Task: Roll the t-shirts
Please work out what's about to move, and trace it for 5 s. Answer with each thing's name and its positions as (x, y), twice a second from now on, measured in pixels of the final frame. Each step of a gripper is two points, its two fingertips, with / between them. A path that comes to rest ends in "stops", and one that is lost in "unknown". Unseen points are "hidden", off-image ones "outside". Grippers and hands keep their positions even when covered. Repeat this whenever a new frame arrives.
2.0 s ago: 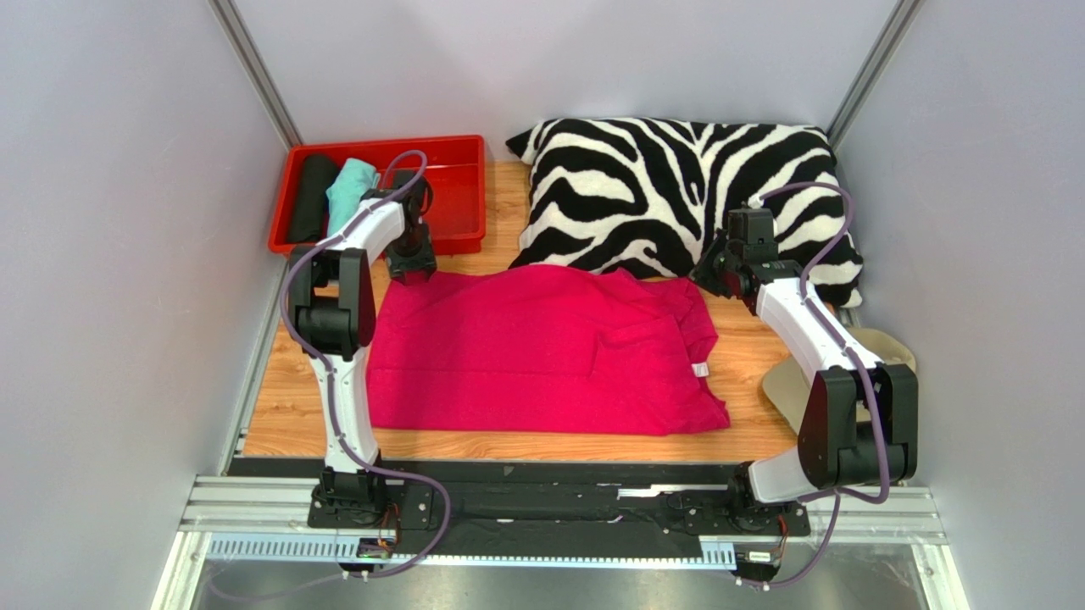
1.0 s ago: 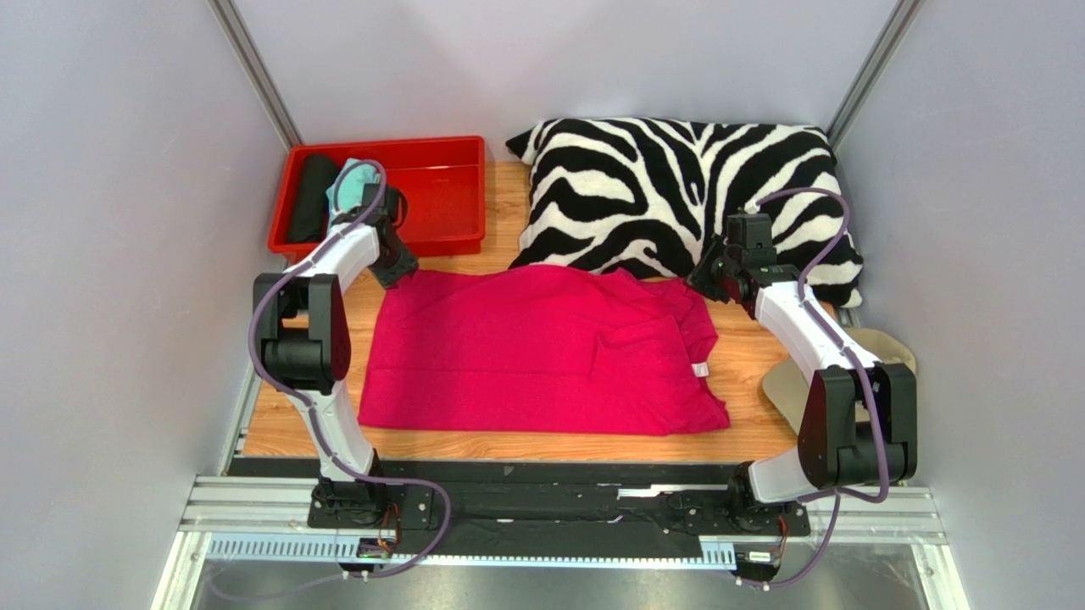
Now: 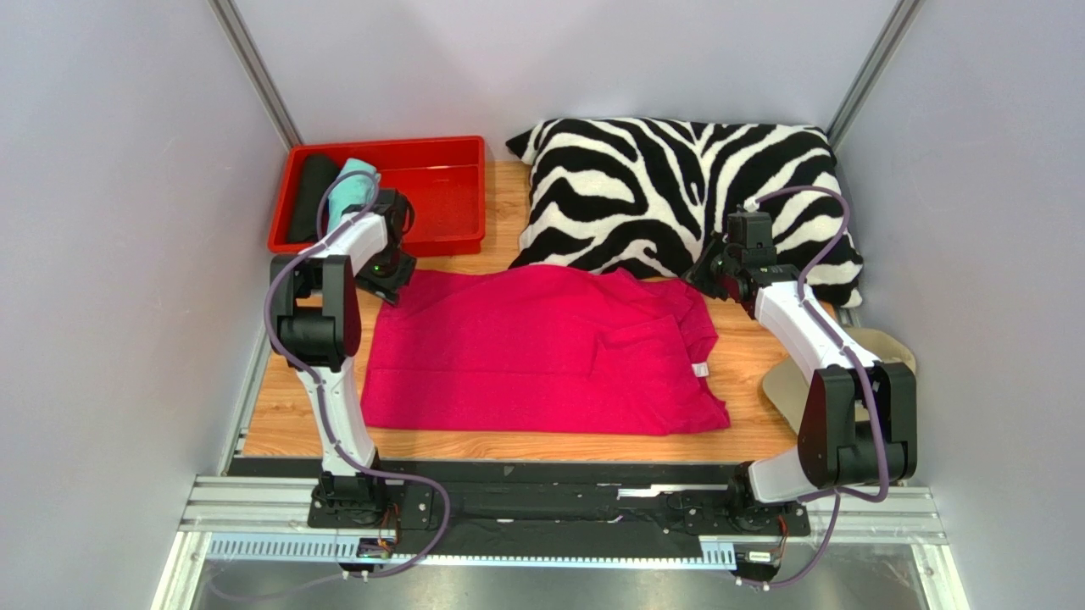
robot's left gripper: (392, 305)/(402, 285) (397, 299)/(397, 299) (397, 305)/(397, 305) (398, 304)/(398, 304) (399, 301)/(399, 301) (401, 297)/(401, 297) (404, 297)/(404, 297) (405, 297)/(405, 297) (409, 299)/(409, 299) (412, 287)/(412, 287) (403, 288)/(412, 276)
robot's right gripper: (685, 277)/(685, 277) (684, 277)/(684, 277) (678, 292)/(686, 298) (680, 305)/(692, 313) (685, 305)/(685, 305) (694, 287)/(696, 288) (691, 294)/(696, 297) (686, 297)/(699, 304) (691, 297)/(691, 297) (706, 285)/(706, 285) (705, 347)/(705, 347)

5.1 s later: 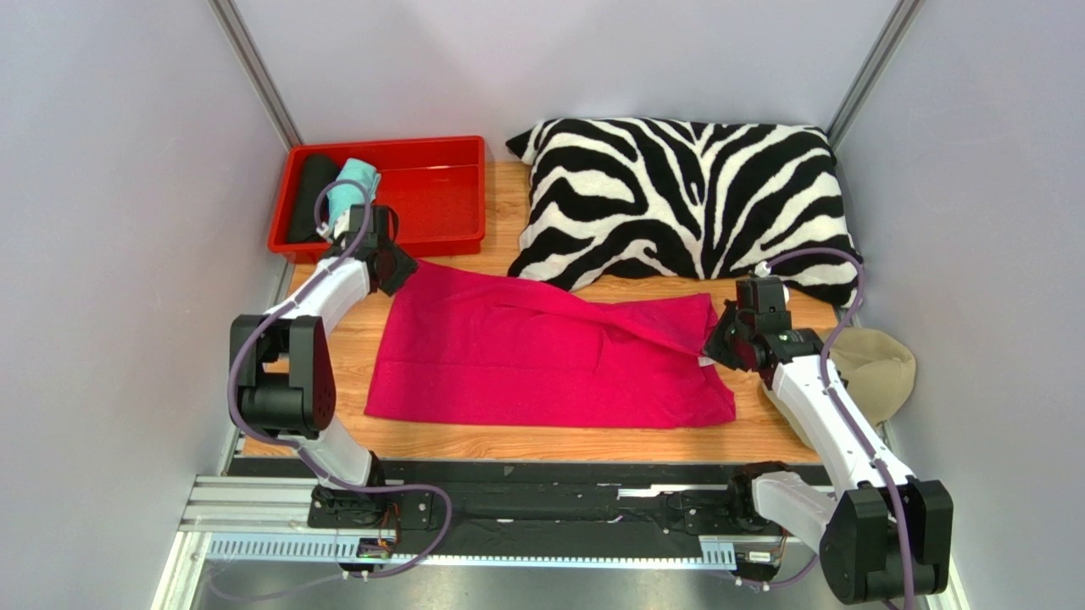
robot's left gripper: (402, 281)/(412, 271) (425, 271)/(436, 268) (424, 274)/(440, 272) (435, 268)/(453, 268) (441, 273)/(458, 272) (457, 276)/(457, 276) (453, 291)/(453, 291) (444, 315)/(444, 315) (425, 300)/(439, 298) (401, 297)/(420, 292) (400, 294)/(419, 288)
robot's right gripper: (705, 350)/(705, 350) (706, 351)/(706, 351) (706, 367)/(706, 367) (701, 371)/(701, 371) (699, 368)/(699, 368) (697, 367)/(697, 367) (692, 364)/(692, 364) (684, 376)/(684, 376) (687, 384)/(687, 384) (686, 372)/(686, 372) (682, 366)/(682, 366)

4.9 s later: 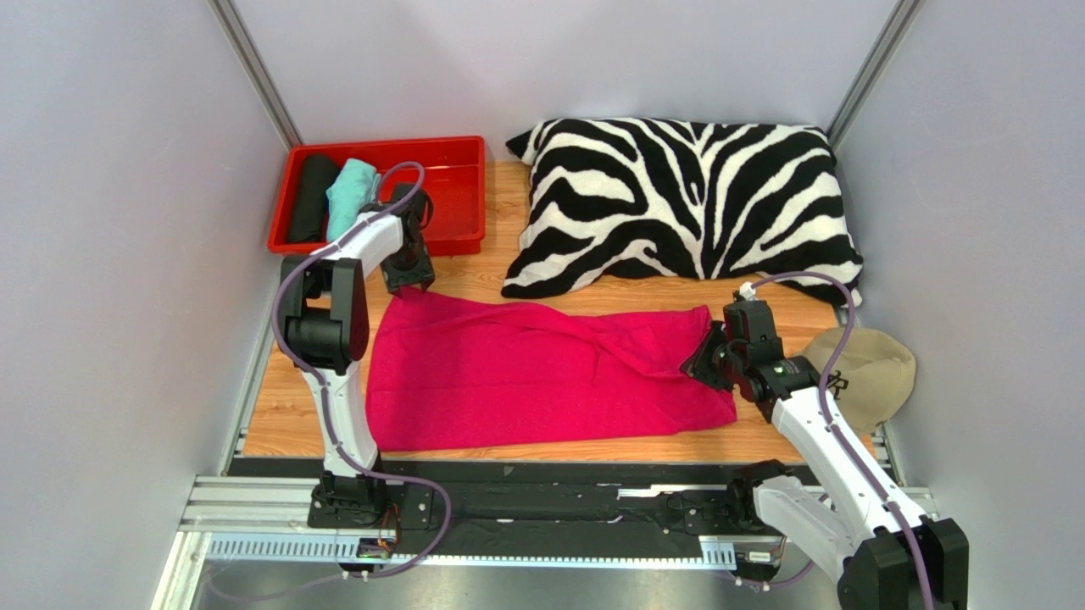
magenta t-shirt: (534, 374) (534, 374) (534, 374) (534, 373) (543, 359) (547, 351) (546, 357) (546, 371) stops
robot's left gripper: (401, 295)/(420, 290) (397, 287)/(414, 282) (401, 289)/(411, 286) (406, 287)/(406, 287) (402, 265)/(402, 265) (394, 260)/(394, 260) (393, 278)/(393, 278) (396, 317)/(396, 317) (384, 311)/(384, 311) (383, 330)/(383, 330) (377, 339)/(386, 330)
robot's right gripper: (683, 368)/(683, 368) (680, 364)/(680, 364) (678, 363)/(678, 363) (684, 335)/(684, 335) (704, 260)/(704, 260) (712, 242)/(712, 242) (714, 274)/(714, 274) (705, 345)/(705, 345) (712, 341)/(712, 341) (705, 364)/(708, 366) (682, 361)/(700, 371)

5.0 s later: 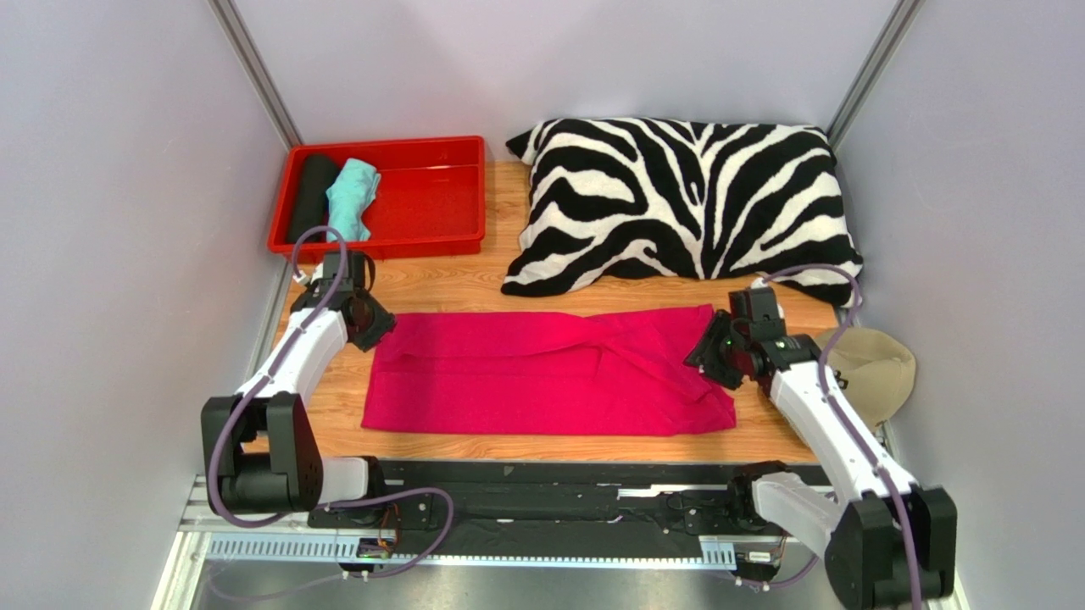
robot's left gripper: (377, 339)/(387, 330) (376, 352)/(385, 342) (381, 367)/(393, 353) (388, 356)/(388, 356) (385, 345)/(385, 345) (382, 335)/(382, 335) stops
robot's right gripper: (686, 362)/(703, 372) (653, 321)/(676, 329) (650, 320)/(673, 327) (646, 319)/(669, 325) (645, 326)/(659, 329) (651, 326)/(652, 326) (647, 332)/(647, 332) (638, 337)/(638, 337) (610, 376)/(624, 377) (644, 377)/(671, 383) (673, 384)/(697, 395)

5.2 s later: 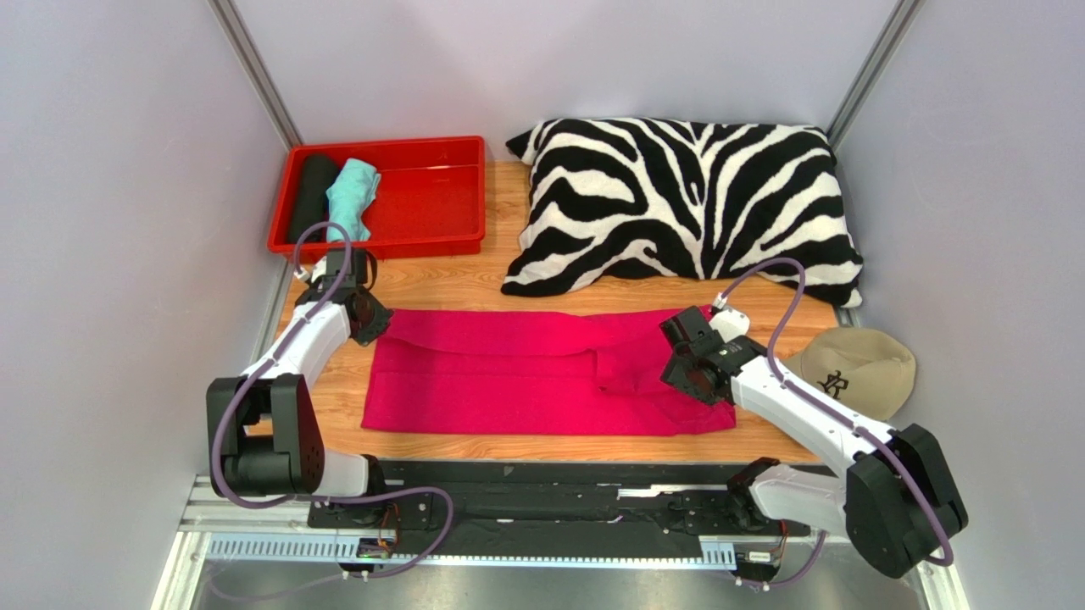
robot's left gripper: (379, 330)/(379, 330) (379, 331)/(379, 331) (375, 329)/(375, 329) (370, 325)/(370, 325) (372, 354)/(385, 343) (482, 336)/(492, 335) (541, 362)/(551, 362) (600, 392)/(613, 396) (607, 404)/(618, 408) (603, 406)/(616, 410) (612, 410)/(612, 410)
robot's right gripper: (674, 379)/(695, 390) (683, 380)/(683, 380) (694, 357)/(694, 357) (705, 354)/(705, 354) (687, 380)/(711, 391) (676, 361)/(695, 367) (688, 389)/(697, 392) (701, 391)/(711, 396) (701, 383)/(714, 389) stops

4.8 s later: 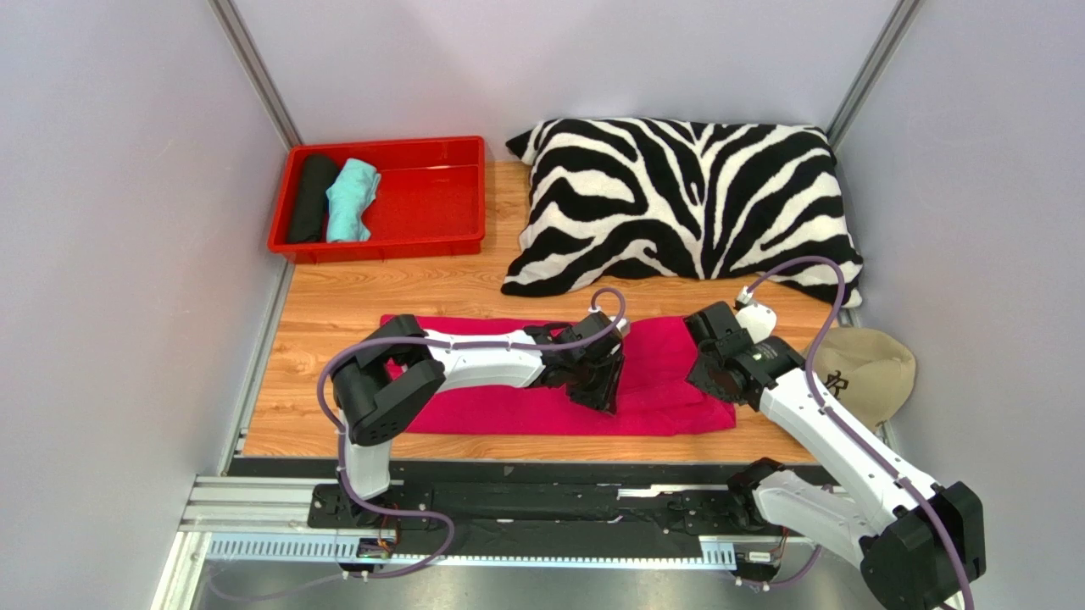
magenta t-shirt: (548, 378) (548, 378) (548, 378) (548, 378) (548, 378) (548, 378) (548, 378) (561, 373) (590, 369) stops
robot's left gripper: (605, 409)/(615, 412) (609, 411)/(609, 411) (606, 413)/(606, 413) (607, 411)/(607, 411) (601, 409)/(601, 409) (576, 377)/(587, 379) (511, 376)/(518, 373) (512, 395)/(517, 393) (519, 357)/(530, 352) (430, 342)/(441, 334) (458, 359)/(470, 352)
robot's right gripper: (700, 379)/(713, 385) (699, 380)/(712, 386) (688, 399)/(704, 407) (696, 399)/(696, 399) (691, 410)/(695, 413) (694, 350)/(730, 371) (696, 344)/(717, 359) (717, 332)/(717, 332) (743, 306)/(766, 319) (624, 335)/(649, 342) (688, 348)/(708, 364)

